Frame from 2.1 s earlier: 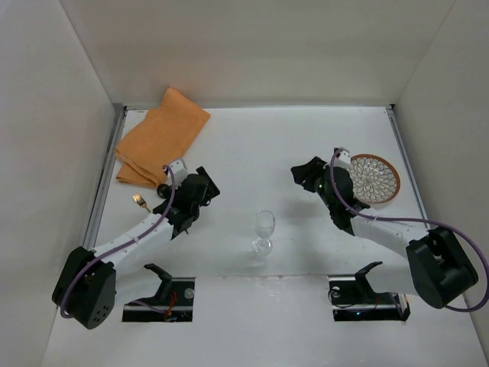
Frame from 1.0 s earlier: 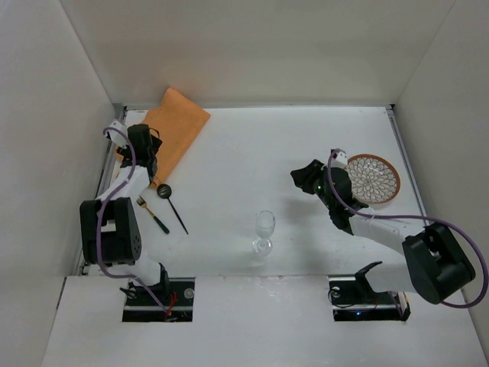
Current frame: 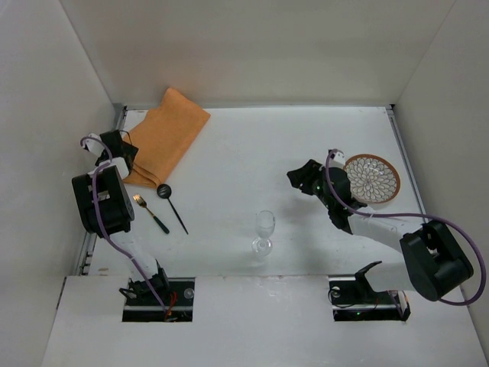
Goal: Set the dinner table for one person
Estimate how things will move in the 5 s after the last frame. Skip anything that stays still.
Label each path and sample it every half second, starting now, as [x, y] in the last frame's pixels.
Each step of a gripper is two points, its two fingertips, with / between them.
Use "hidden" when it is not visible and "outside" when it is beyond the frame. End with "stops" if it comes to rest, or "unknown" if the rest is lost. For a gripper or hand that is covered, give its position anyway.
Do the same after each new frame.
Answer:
orange cloth placemat: [161, 139] [161, 139] [168, 136] [205, 128] [237, 137] [268, 159] stops
robot's left gripper: [123, 166]/[131, 152] [126, 166]/[133, 153] [136, 157]/[138, 153] [185, 139]/[187, 137] [245, 132]/[247, 132] [305, 151]/[308, 153] [272, 142]/[289, 148] [216, 158]/[230, 152] [226, 168]/[236, 163] [239, 172]/[242, 171] [236, 172]/[238, 171]
robot's right gripper: [289, 173]/[298, 176] [286, 174]/[296, 177] [283, 175]/[293, 178] [283, 175]/[293, 178] [289, 171]/[299, 175] [313, 165]/[323, 172] [316, 165]/[328, 173] [293, 167]/[309, 171] [259, 183]/[277, 181] [261, 186]/[273, 184] [267, 182]/[267, 182]

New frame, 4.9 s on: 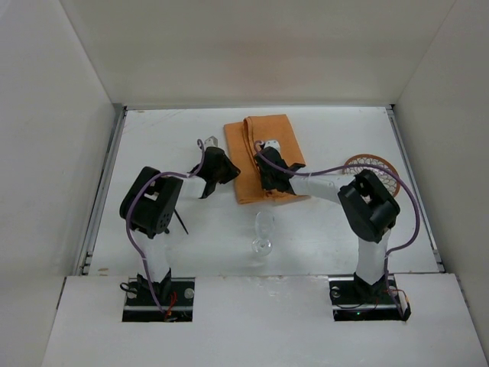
robot's left gripper: [237, 172]/[239, 171] [236, 172]/[237, 171] [235, 172]/[237, 171] [235, 172]/[237, 171] [235, 172]/[236, 171] [233, 172]/[235, 171] [218, 172]/[219, 171] [202, 170]/[204, 169] [205, 163]/[207, 161] [192, 170]/[203, 159] [209, 191]/[223, 185]
robot's right gripper: [267, 182]/[267, 182] [259, 181]/[270, 179] [257, 188]/[267, 185] [257, 187]/[268, 185] [258, 186]/[270, 183] [267, 181]/[267, 181] [312, 161]/[312, 161] [319, 175]/[319, 175] [322, 167]/[323, 168] [328, 155]/[339, 167] [373, 167]/[382, 182]

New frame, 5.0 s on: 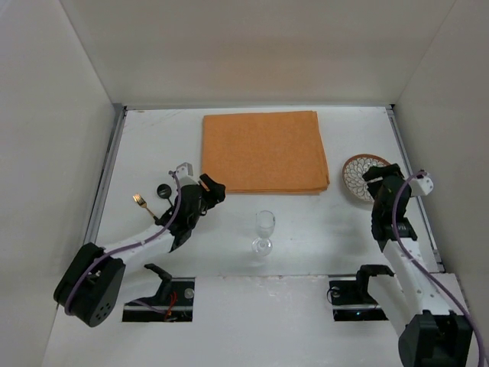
patterned plate with brown rim: [371, 179] [371, 179] [371, 179] [365, 171] [318, 138] [270, 137] [262, 144] stops
robot's left gripper: [209, 191]/[223, 185] [208, 188]/[222, 183] [206, 187]/[220, 182] [205, 187]/[219, 182] [202, 186]/[216, 180] [194, 183]/[207, 176] [193, 184]/[207, 178] [193, 184]/[207, 177] [198, 189]/[212, 183] stops
robot's right gripper: [373, 167]/[382, 182] [387, 192]/[393, 207] [381, 193]/[384, 202] [384, 194]/[384, 194] [358, 155]/[358, 155] [285, 142]/[285, 142] [278, 152]/[278, 152] [281, 140]/[291, 150] [283, 167]/[283, 167] [269, 209]/[278, 202] [267, 214]/[273, 209]

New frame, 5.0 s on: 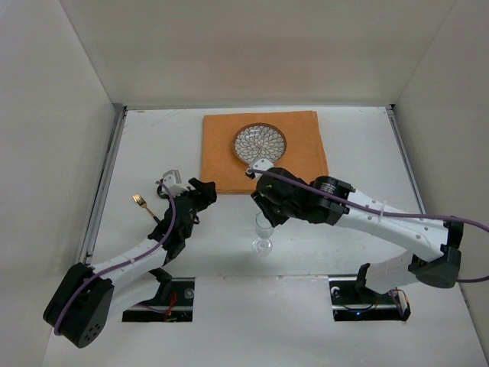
clear stemmed glass: [264, 232] [263, 215] [300, 127] [306, 104] stops
robot's left gripper: [198, 188]/[212, 182] [198, 188]/[212, 182] [199, 189]/[213, 183] [200, 190]/[214, 184] [200, 190]/[214, 184] [199, 190]/[214, 184] [200, 191]/[214, 185] [200, 192]/[214, 186] [194, 191]/[209, 184] [184, 189]/[196, 182] [171, 212]/[180, 206]
robot's right gripper: [266, 215]/[272, 210] [275, 197]/[275, 197] [324, 97]/[324, 97] [320, 96]/[320, 96] [318, 96]/[318, 96] [311, 99]/[318, 98] [308, 95]/[321, 94] [312, 80]/[326, 81] [328, 103]/[328, 103] [303, 177]/[306, 177] [294, 175]/[298, 175]

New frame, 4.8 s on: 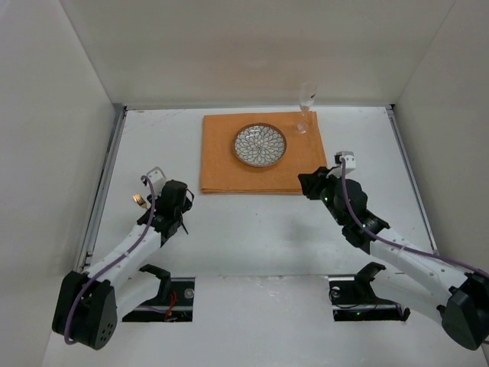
black spoon: [172, 206] [174, 204] [200, 186] [242, 157] [281, 150] [303, 149] [300, 152] stops
robot's left gripper: [172, 204]/[182, 198] [172, 209]/[178, 205] [173, 204]/[175, 203] [232, 160]/[234, 159] [298, 149]/[301, 148] [302, 152]/[304, 152] [299, 154]/[301, 154] [298, 157]/[300, 156] [295, 158]/[301, 157] [215, 159]/[229, 154] [151, 223]/[162, 213]
robot's right gripper: [299, 174]/[303, 174] [292, 177]/[296, 177] [295, 177]/[300, 177] [314, 172]/[320, 173] [337, 168]/[343, 171] [336, 169]/[341, 172] [334, 170]/[339, 173] [335, 170]/[340, 173] [336, 170]/[341, 172] [324, 178]/[325, 178] [318, 177]/[321, 178]

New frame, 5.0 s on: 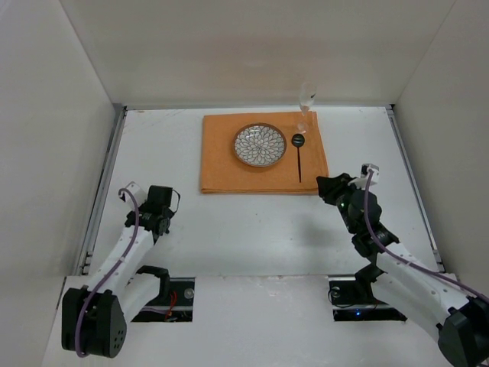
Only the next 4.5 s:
gold fork with dark handle: [151, 214] [151, 214] [152, 211] [192, 163] [215, 155] [221, 156] stops
robot's left gripper: [152, 225]/[161, 215] [155, 227]/[161, 220] [156, 219]/[159, 216] [195, 167]/[199, 166] [220, 160]/[223, 160] [221, 165]/[224, 165] [215, 163]/[226, 161] [190, 169]/[218, 162] [164, 225]/[186, 208] [163, 227]/[184, 208]
robot's right gripper: [318, 177]/[321, 178] [316, 176]/[320, 178] [317, 176]/[321, 177] [317, 176]/[321, 177] [316, 177]/[320, 178] [314, 177]/[319, 178] [313, 177]/[319, 179] [314, 178]/[314, 178] [305, 176]/[318, 179] [310, 172]/[328, 179]

